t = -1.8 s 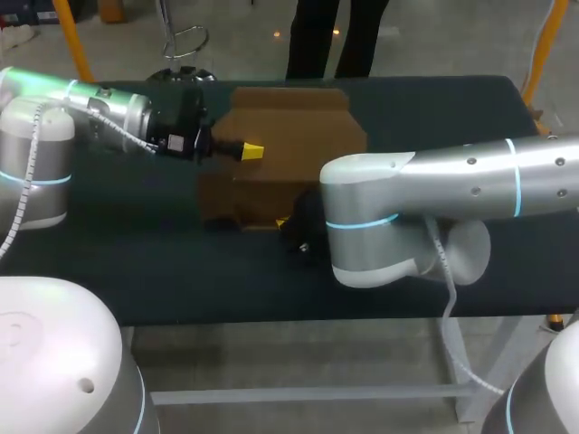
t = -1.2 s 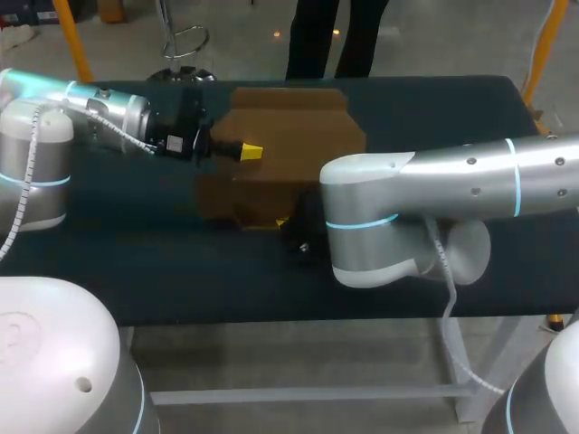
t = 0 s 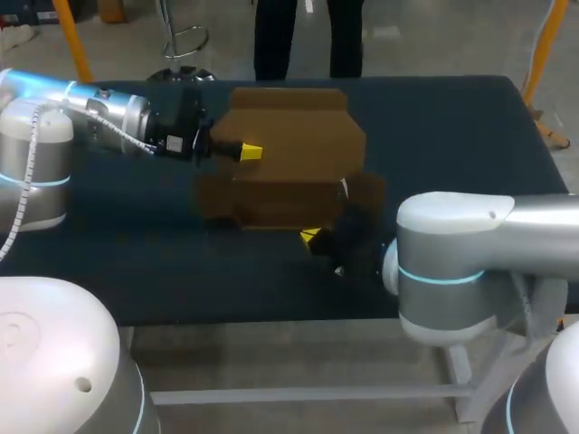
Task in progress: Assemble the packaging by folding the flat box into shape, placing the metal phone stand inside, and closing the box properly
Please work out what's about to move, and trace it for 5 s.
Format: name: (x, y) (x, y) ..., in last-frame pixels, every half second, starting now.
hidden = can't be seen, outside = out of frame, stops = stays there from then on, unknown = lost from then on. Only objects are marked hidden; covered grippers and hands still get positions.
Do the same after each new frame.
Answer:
robot's right gripper: (310, 236) (346, 238) (383, 238) (412, 233) (417, 219) (400, 204) (382, 191) (375, 191) (372, 196) (369, 204) (364, 211)

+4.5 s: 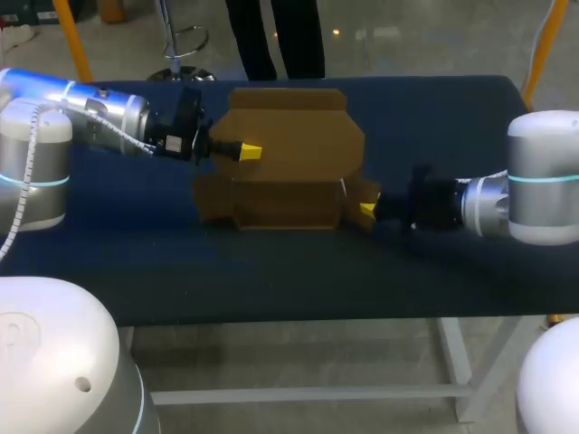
robot's right gripper: (369, 204) (364, 211) (355, 214) (345, 214) (339, 216) (347, 223) (370, 222) (369, 209) (356, 206) (347, 205) (343, 205)

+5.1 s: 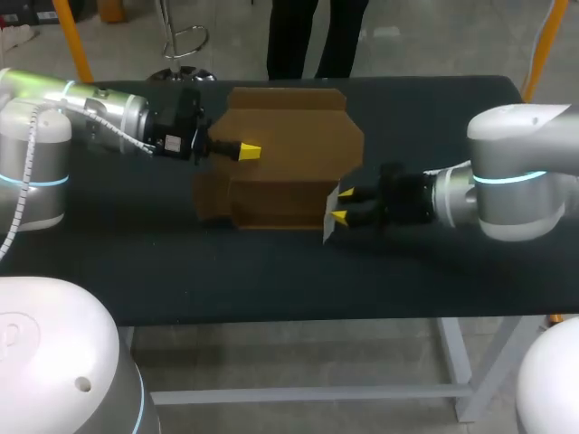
robot's right gripper: (342, 205) (338, 206) (337, 208) (334, 207) (333, 205) (332, 204) (331, 201) (332, 200) (333, 198) stops

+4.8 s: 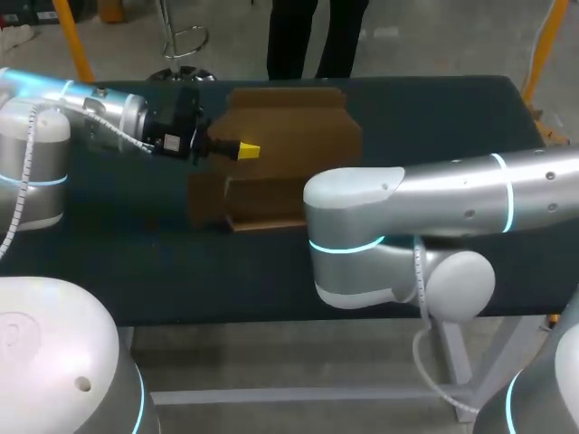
cardboard box: (277, 160) (281, 164) (299, 183) (317, 182) (321, 176) (322, 171) (324, 157) (321, 144) (315, 143) (314, 147) (310, 158)
robot's left gripper: (251, 149) (244, 143) (217, 152) (197, 161) (181, 168) (176, 168) (174, 172) (173, 173) (170, 184) (170, 175) (173, 183)
robot's right gripper: (334, 194) (334, 196) (350, 192) (356, 183) (353, 178) (352, 180) (357, 182) (364, 187) (371, 192) (372, 199) (375, 207)

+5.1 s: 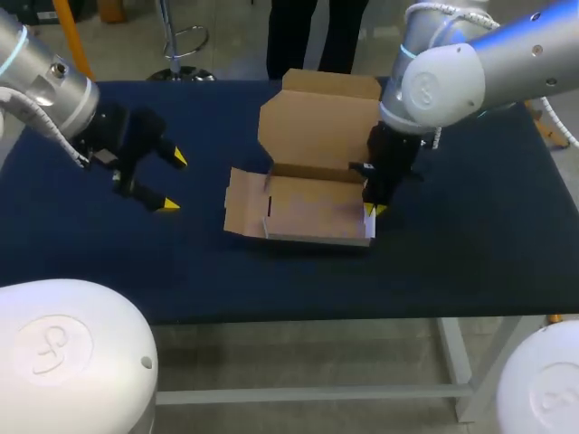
cardboard box: (309, 161) (308, 165) (306, 172) (298, 183) (295, 188) stops
robot's right gripper: (375, 210) (374, 214) (373, 217) (365, 219) (363, 227) (360, 231) (358, 233) (357, 234) (358, 235) stops

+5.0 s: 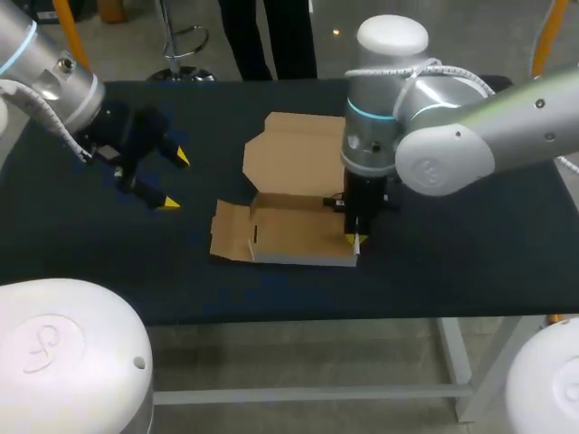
cardboard box: (293, 192) (296, 195) (295, 193) (293, 198) (292, 203) stops
robot's left gripper: (175, 182) (175, 182) (175, 182) (175, 182) (175, 182) (175, 182) (175, 182) (177, 180) (176, 199) (187, 215) (189, 214)

